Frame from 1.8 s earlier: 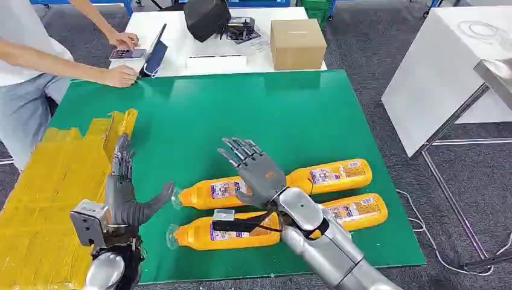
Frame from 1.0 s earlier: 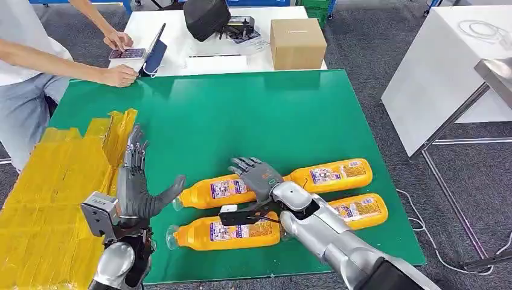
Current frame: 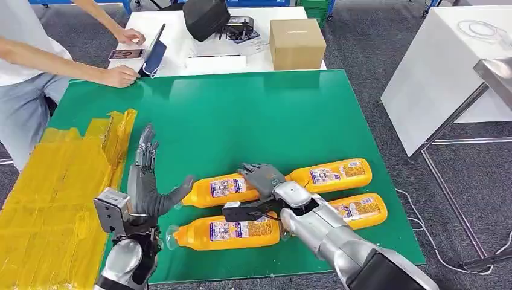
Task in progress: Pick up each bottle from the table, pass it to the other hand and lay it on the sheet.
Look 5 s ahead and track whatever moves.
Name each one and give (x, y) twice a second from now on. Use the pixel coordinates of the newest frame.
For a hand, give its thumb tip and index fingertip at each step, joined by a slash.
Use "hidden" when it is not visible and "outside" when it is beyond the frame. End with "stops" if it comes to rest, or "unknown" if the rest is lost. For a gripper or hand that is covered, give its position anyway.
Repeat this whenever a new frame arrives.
orange detergent bottle: (229, 190) (229, 184) (241, 153) (254, 133) (243, 141) (230, 150) (229, 152) (220, 156) (196, 169) (170, 184) (165, 184)
left robot hand: (192, 178)/(150, 125) (194, 180)/(152, 127) (193, 182)/(152, 130) (192, 183)/(154, 133) (199, 186)/(172, 138) (211, 194)/(194, 143) (213, 198)/(199, 144) (214, 197)/(197, 145) (208, 197)/(191, 146) (199, 198)/(185, 147) (196, 194)/(180, 156)
right robot hand: (250, 203)/(238, 170) (251, 200)/(241, 166) (254, 181)/(259, 145) (254, 170)/(274, 136) (241, 181)/(263, 145) (232, 189)/(250, 151) (231, 190)/(248, 153) (226, 195)/(241, 157) (214, 203)/(219, 162) (200, 213)/(194, 168) (197, 212)/(190, 167)

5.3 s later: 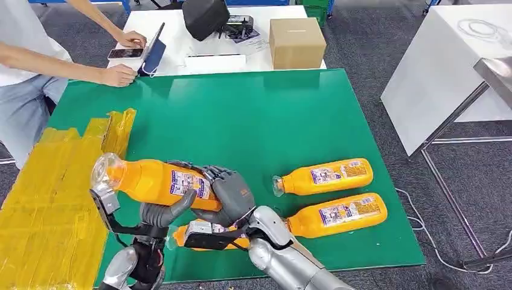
orange detergent bottle: (162, 183) (156, 180) (149, 176) (137, 174) (115, 178) (94, 182) (81, 190) (81, 203) (83, 214) (81, 220) (73, 221)
left robot hand: (194, 191)/(178, 162) (191, 187)/(175, 158) (174, 184)/(165, 154) (135, 186)/(142, 150) (121, 190)/(125, 157) (107, 193)/(107, 163) (97, 199)/(96, 171) (92, 212)/(95, 182) (92, 219)/(99, 184) (107, 204)/(90, 163) (125, 192)/(89, 146)
right robot hand: (194, 211)/(188, 166) (192, 215)/(189, 165) (199, 216)/(206, 157) (221, 210)/(250, 139) (232, 208)/(268, 137) (244, 206)/(285, 134) (250, 204)/(294, 132) (249, 201)/(290, 130) (244, 207)/(274, 138) (232, 223)/(239, 160) (231, 236)/(222, 182)
human hand on the left: (128, 67)/(137, 74) (128, 67)/(137, 74) (128, 67)/(137, 74) (128, 67)/(137, 74) (128, 68)/(137, 75) (128, 69)/(137, 76) (128, 69)/(136, 76) (127, 69)/(136, 76) (72, 122)/(74, 132) (40, 176)/(27, 195) (44, 188)/(23, 213)

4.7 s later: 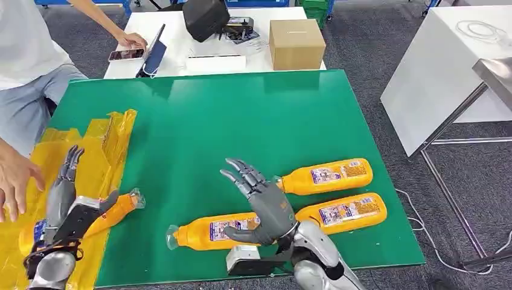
orange detergent bottle: (78, 222) (69, 220) (59, 218) (71, 177) (87, 126) (104, 75) stops
orange detergent bottle: (227, 232) (228, 232) (229, 233) (230, 225) (231, 215) (233, 205) (238, 187) (245, 166) (238, 159) (218, 164) (199, 171)
left robot hand: (116, 193)/(82, 149) (131, 191)/(93, 144) (147, 188)/(104, 140) (154, 188)/(111, 139) (159, 189)/(117, 140) (165, 190)/(123, 140) (173, 194)/(142, 142) (183, 198)/(165, 143) (193, 201)/(182, 143) (198, 199)/(186, 144) (198, 195)/(182, 149)
right robot hand: (226, 231)/(222, 171) (235, 240)/(223, 189) (244, 249)/(225, 206) (246, 244)/(227, 204) (247, 235)/(230, 197) (247, 226)/(234, 190) (247, 212)/(245, 174) (248, 197)/(259, 156) (241, 191)/(254, 149) (227, 195)/(234, 152) (213, 202)/(216, 158)
human hand on the left: (42, 189)/(23, 212) (45, 187)/(22, 213) (48, 184)/(21, 213) (64, 160)/(49, 184) (85, 130)/(84, 147) (106, 100)/(118, 111) (115, 83)/(124, 93) (124, 60)/(129, 69) (128, 53)/(132, 60) stops

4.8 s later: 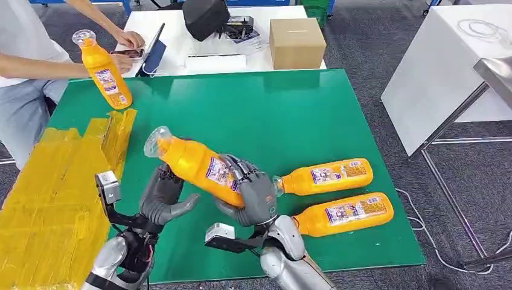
orange detergent bottle: (202, 170) (194, 174) (186, 178) (175, 178) (150, 165) (123, 168) (118, 179) (113, 190) stops
left robot hand: (198, 195)/(181, 148) (198, 195)/(184, 151) (198, 194)/(188, 154) (194, 189)/(184, 153) (170, 174)/(154, 142) (137, 187)/(129, 146) (135, 194)/(129, 158) (133, 201)/(129, 169) (128, 200)/(125, 169) (132, 200)/(126, 161) (136, 203)/(134, 163)
right robot hand: (216, 201)/(218, 156) (210, 205)/(211, 160) (203, 208)/(204, 163) (199, 212)/(203, 164) (209, 215)/(235, 154) (252, 209)/(290, 151) (258, 207)/(295, 150) (264, 204)/(301, 150) (265, 199)/(302, 147) (264, 196)/(302, 147) (266, 195)/(304, 147)

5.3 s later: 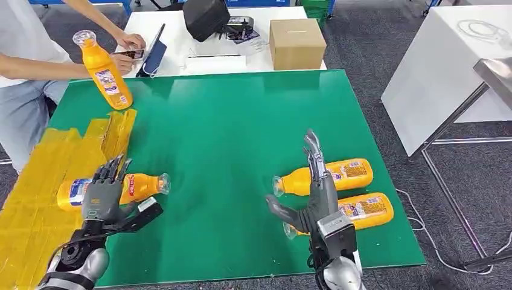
orange detergent bottle: (110, 191) (110, 191) (110, 191) (109, 190) (107, 190) (95, 185) (90, 177) (84, 177) (72, 176) (51, 132) (60, 83)
orange detergent bottle: (326, 177) (326, 177) (326, 177) (326, 177) (326, 177) (326, 177) (327, 176) (325, 174) (309, 162) (299, 145) (274, 140)
left robot hand: (137, 203)/(130, 159) (122, 185)/(98, 144) (163, 206)/(132, 154) (169, 204)/(139, 150) (172, 201)/(144, 149) (173, 197)/(145, 147) (174, 194)/(145, 146) (174, 194)/(145, 147) (180, 199)/(155, 150) (192, 203)/(171, 151) (207, 204)/(192, 148)
right robot hand: (268, 197)/(305, 149) (274, 197)/(315, 143) (293, 196)/(306, 144) (308, 187)/(315, 140) (322, 183)/(323, 141) (332, 186)/(328, 148) (339, 189)/(332, 155) (339, 189)/(334, 158) (327, 182)/(324, 148) (312, 168)/(319, 131) (282, 165)/(297, 129)
human hand on the left: (128, 56)/(135, 61) (72, 97)/(77, 105) (59, 165)/(53, 178) (76, 162)/(64, 184) (74, 172)/(66, 195) (62, 179)/(60, 201) (58, 172)/(61, 197) (56, 166)/(50, 192) (52, 158)/(35, 185) (44, 128)/(48, 154) (62, 97)/(80, 115)

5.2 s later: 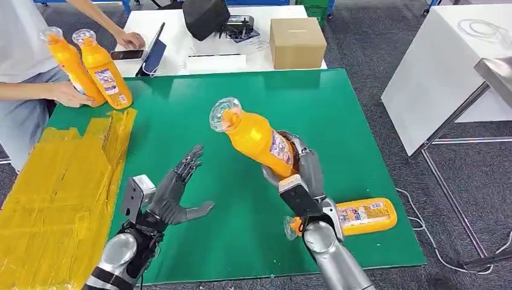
orange detergent bottle: (75, 70) (95, 53) (113, 54) (115, 54) stops
orange detergent bottle: (258, 141) (222, 155) (199, 165) (197, 165) (199, 167) (199, 170) (165, 162) (134, 178) (117, 197) stops
left robot hand: (214, 203)/(201, 146) (218, 200)/(203, 143) (217, 193)/(204, 137) (217, 191)/(207, 139) (217, 190)/(208, 149) (218, 193)/(211, 150) (183, 181)/(170, 141) (150, 191)/(148, 157) (134, 210)/(135, 177) (131, 214)/(131, 179) (130, 215)/(130, 176)
right robot hand: (264, 167)/(281, 132) (233, 184)/(245, 146) (214, 202)/(222, 159) (210, 204)/(220, 162) (209, 206)/(224, 164) (208, 209)/(225, 164) (238, 195)/(272, 141) (270, 191)/(317, 135) (285, 190)/(336, 134) stops
human hand on the left: (78, 87)/(94, 100) (94, 75)/(103, 89) (100, 74)/(110, 87) (99, 77)/(109, 90) (100, 74)/(110, 85) (103, 68)/(114, 77) (104, 65)/(114, 73) stops

